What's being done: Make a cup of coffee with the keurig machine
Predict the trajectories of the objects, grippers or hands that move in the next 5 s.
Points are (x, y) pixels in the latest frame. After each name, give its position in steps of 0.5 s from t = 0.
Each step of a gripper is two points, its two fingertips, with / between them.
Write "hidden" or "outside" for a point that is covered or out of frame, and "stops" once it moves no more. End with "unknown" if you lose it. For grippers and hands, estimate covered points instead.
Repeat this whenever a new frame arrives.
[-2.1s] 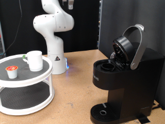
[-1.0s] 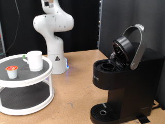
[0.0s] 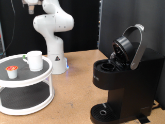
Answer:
gripper: (33, 13)/(29, 7) (26, 14)/(22, 9) (12, 15)/(12, 11) (11, 17)/(12, 12) (11, 20)/(12, 16) (12, 22)/(12, 17) (14, 34)/(13, 29) (13, 44)/(13, 39) (13, 55)/(12, 49) (14, 62)/(14, 56) (14, 67)/(13, 60)

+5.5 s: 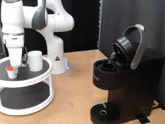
white coffee pod with red lid: (12, 72) (12, 72) (11, 71) (13, 66) (16, 57) (23, 54) (37, 49) (48, 47) (62, 48) (76, 46) (88, 43)
gripper: (15, 71)/(14, 64) (15, 72)/(14, 65) (15, 72)/(14, 66) (15, 71)/(14, 67) (17, 64)/(17, 61) (19, 54)/(18, 51) (30, 51)/(30, 48) (39, 46)/(39, 44) (54, 44)/(54, 42) (68, 45)/(67, 43) (81, 42)/(80, 40)

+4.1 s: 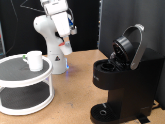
white coffee pod with red lid: (65, 48) (78, 45) (91, 43) (94, 42) (99, 43) (103, 50) (105, 56) (107, 57) (109, 57) (107, 57) (106, 59)
gripper: (58, 44)/(57, 42) (68, 45)/(67, 43) (84, 41)/(82, 39) (96, 39)/(93, 37) (99, 39)/(94, 37) (106, 42)/(100, 40) (109, 51)/(103, 48) (110, 55)/(104, 52) (114, 55)/(107, 52) (114, 55)/(108, 52) (112, 55)/(106, 52)

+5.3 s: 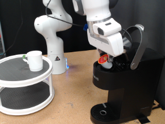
gripper: (111, 56)/(105, 53) (110, 61)/(104, 58) (111, 62)/(105, 59) (112, 63)/(106, 60) (115, 69)/(105, 63) (117, 69)/(106, 63) (118, 67)/(107, 61) (117, 65)/(107, 59) (114, 62)/(105, 57) (106, 62)/(98, 56) (105, 56)/(95, 51)

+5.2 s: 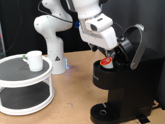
gripper: (106, 54)/(95, 50) (109, 56)/(96, 52) (109, 56)/(96, 54) (106, 60)/(93, 58) (104, 63)/(92, 60) (107, 62)/(94, 60) (109, 59)/(95, 58) (109, 59)/(96, 57) (113, 59)/(100, 58) (112, 61)/(99, 58) (108, 57)/(97, 54)

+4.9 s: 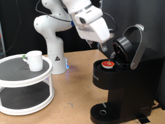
gripper: (109, 59)/(97, 56) (102, 47)/(93, 45) (96, 42)/(88, 40) (91, 34)/(80, 30) (91, 21)/(83, 20) (93, 22)/(85, 22) (112, 23)/(102, 22) (116, 24)/(106, 20) (123, 21)/(112, 17) (133, 21)/(122, 18) (140, 20)/(131, 18)

